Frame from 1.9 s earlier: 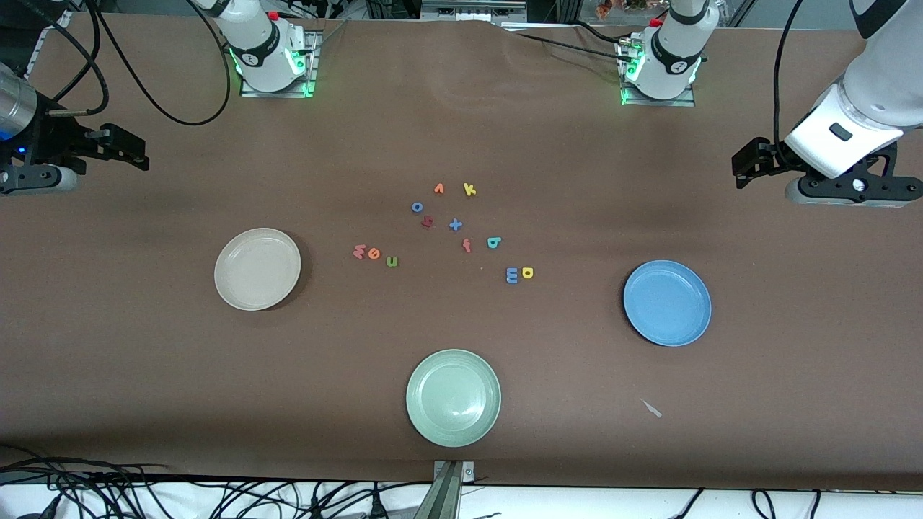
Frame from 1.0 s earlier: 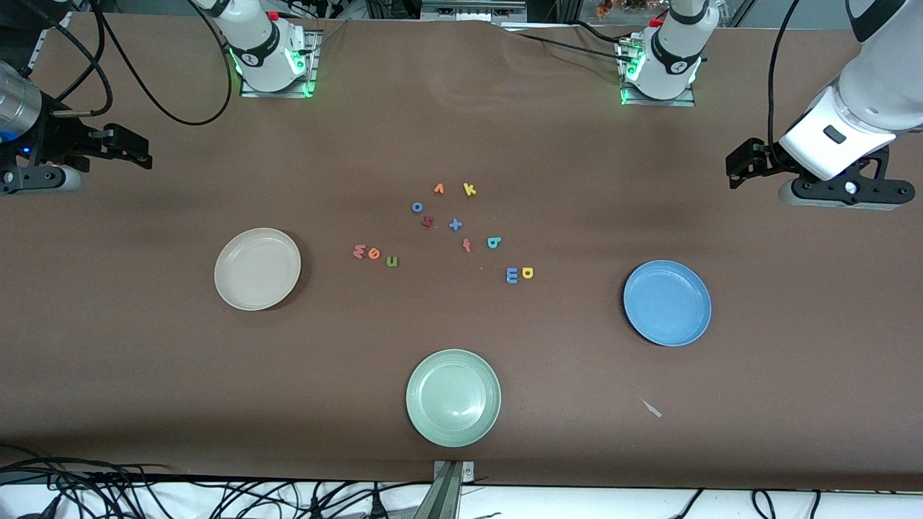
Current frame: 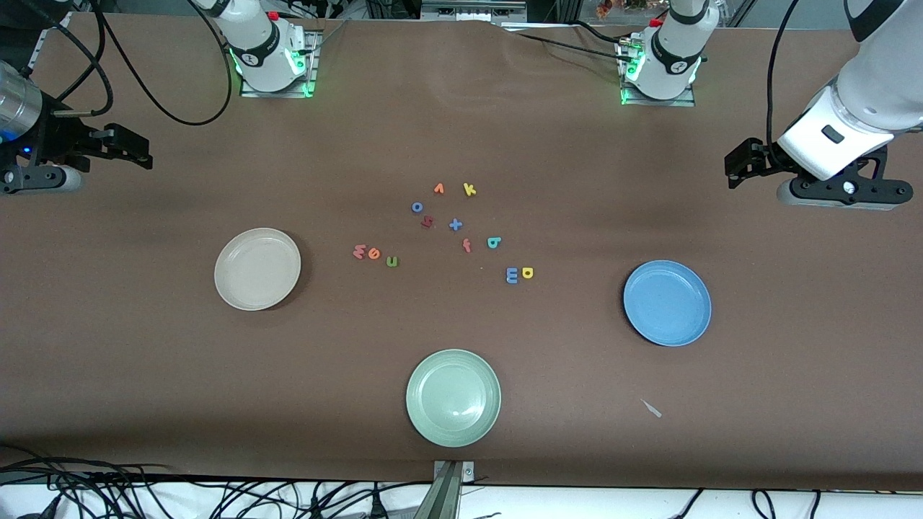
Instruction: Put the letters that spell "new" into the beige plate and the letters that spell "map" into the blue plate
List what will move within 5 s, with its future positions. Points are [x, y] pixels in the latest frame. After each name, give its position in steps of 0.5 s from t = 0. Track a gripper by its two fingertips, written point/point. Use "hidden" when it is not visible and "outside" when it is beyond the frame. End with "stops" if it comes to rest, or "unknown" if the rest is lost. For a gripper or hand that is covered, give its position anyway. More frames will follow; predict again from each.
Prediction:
robot's right gripper: [92, 166]/[148, 163] [92, 166]/[149, 163] [92, 166]/[149, 164] [99, 167]/[156, 163] [100, 167]/[157, 163] [100, 167]/[158, 163] [100, 167]/[158, 163] [100, 167]/[158, 163] [101, 172]/[158, 168] [133, 207]/[186, 202] [148, 207]/[201, 199]

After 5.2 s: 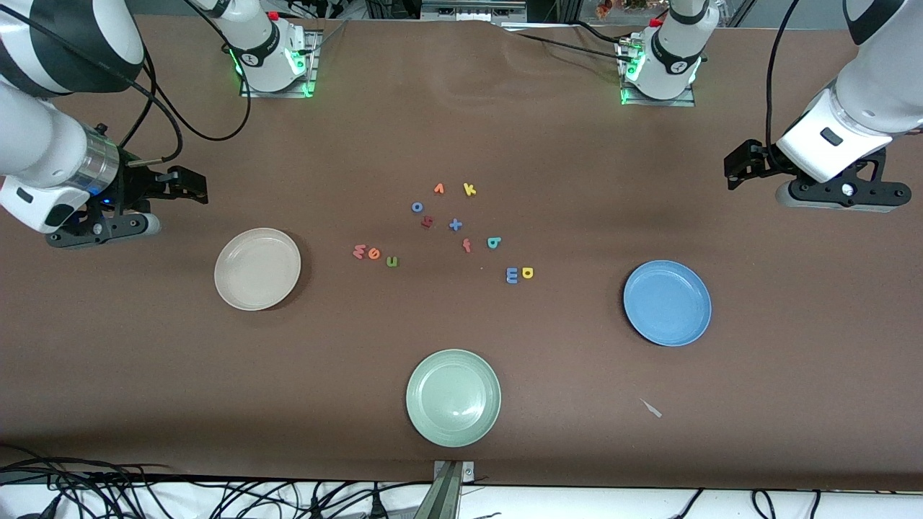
robot's left gripper: [730, 184]/[790, 187] [736, 185]/[797, 188] [737, 185]/[798, 188] [620, 226]/[669, 240] [522, 265]/[560, 282] [493, 270]/[531, 283] [491, 269]/[520, 279] [495, 272]/[524, 281] [497, 271]/[521, 278] stops
robot's right gripper: [151, 207]/[203, 198] [217, 234]/[266, 223] [292, 258]/[335, 253] [324, 262]/[362, 263] [330, 260]/[367, 262] [333, 252]/[368, 253] stops

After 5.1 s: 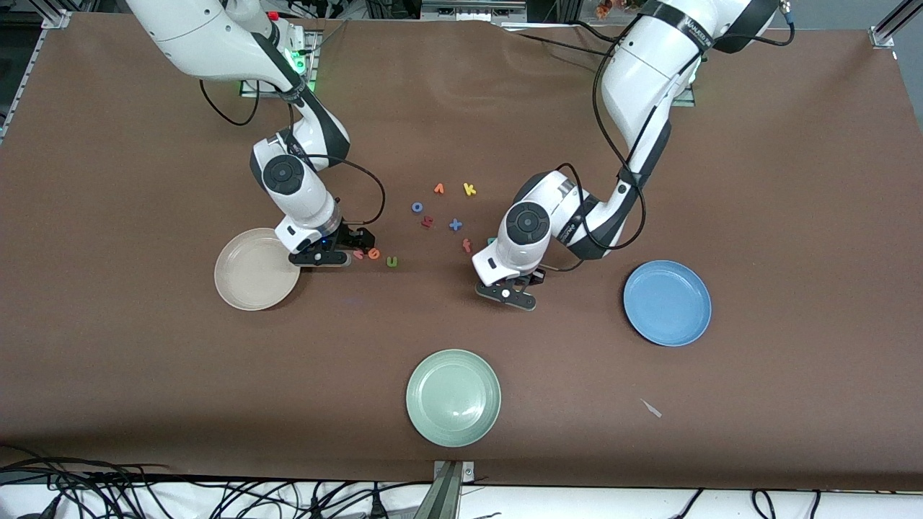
red letter w: [359, 251] [358, 253] [358, 254] hidden hidden hidden hidden [268, 261] stops
robot's left gripper: [502, 275]/[515, 279] [504, 276]/[514, 279] [531, 270]/[543, 274] [627, 299]/[639, 304] [648, 302]/[664, 311] [610, 287]/[650, 303] [545, 276]/[585, 266] [522, 288]/[550, 265] [528, 285]/[544, 271] [535, 279]/[538, 277] [568, 276]/[572, 274]
robot's right gripper: [330, 251]/[364, 251] [331, 254]/[366, 254] [336, 256]/[368, 256] [350, 258]/[358, 258] [310, 258]/[316, 257] [259, 258]/[270, 255] [289, 252]/[311, 250] [349, 246]/[371, 247] [363, 251]/[384, 253] [366, 251]/[386, 253] [359, 255]/[371, 256]

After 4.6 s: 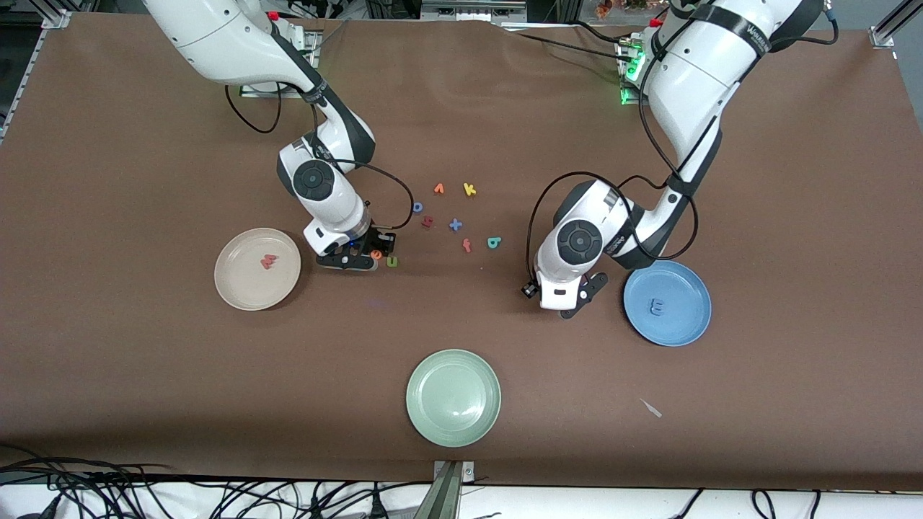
orange letter e: [376, 254] [352, 258] hidden [286, 261] [286, 261] [286, 261] [286, 261] hidden hidden [286, 261] [286, 261]
green letter n: [392, 261] [392, 261] [392, 261] [392, 261] [392, 261] hidden hidden hidden hidden hidden [263, 257]
robot's left gripper: [536, 280]/[539, 278] [581, 275]/[585, 273] [649, 281]/[653, 279] [635, 285]/[658, 278] [594, 283]/[633, 271] [552, 267]/[592, 260] [512, 257]/[552, 258] [476, 241]/[511, 247] [478, 233]/[509, 243] [484, 238]/[508, 247] [490, 241]/[500, 245]
robot's right gripper: [367, 251]/[385, 253] [349, 256]/[361, 256] [278, 251]/[291, 249] [272, 249]/[296, 246] [333, 250]/[358, 250] [379, 257]/[403, 257] [382, 258]/[404, 258] [376, 264]/[386, 263] [283, 261]/[294, 258] [243, 253]/[266, 247] [218, 259]/[260, 250]

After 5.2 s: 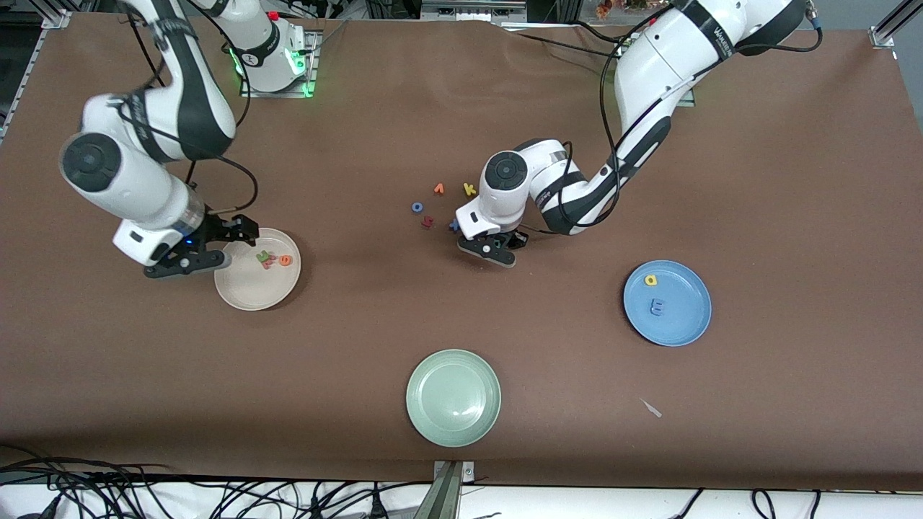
robot's left gripper: [490, 241]/[500, 245] [502, 252]/[513, 256] [580, 290]/[592, 294] [658, 306]/[670, 310] [671, 306]/[694, 313] [688, 316]/[734, 329] [719, 288]/[773, 296] [739, 234]/[799, 243] [740, 199]/[801, 209] [736, 200]/[796, 210] [747, 202]/[807, 211]
robot's right gripper: [207, 251]/[251, 242] [162, 207]/[215, 199] [135, 189]/[192, 182] [122, 183]/[179, 177] [109, 185]/[168, 179] stops

